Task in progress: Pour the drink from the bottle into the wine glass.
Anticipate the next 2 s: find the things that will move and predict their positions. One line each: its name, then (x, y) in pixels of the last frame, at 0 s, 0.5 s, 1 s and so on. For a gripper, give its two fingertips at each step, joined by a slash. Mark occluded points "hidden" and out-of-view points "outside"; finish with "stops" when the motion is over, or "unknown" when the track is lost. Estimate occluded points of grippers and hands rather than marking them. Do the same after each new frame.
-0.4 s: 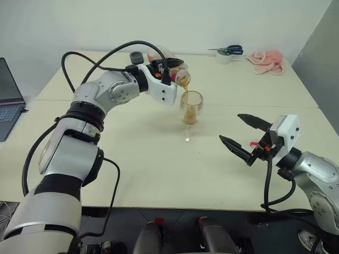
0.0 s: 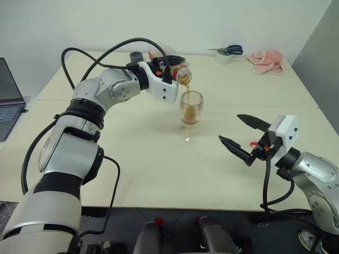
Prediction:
clear plastic drink bottle with red label: (168, 61) (168, 59) (166, 71) (120, 93) (115, 110)
left gripper: (185, 59)/(176, 74) (185, 57)/(176, 72) (175, 58)/(182, 76) (107, 81)/(127, 83) (104, 101)/(124, 101)
right gripper: (219, 136)/(237, 115) (218, 135)/(237, 114) (212, 117)/(231, 93) (175, 107)/(187, 81) (164, 118)/(173, 92)

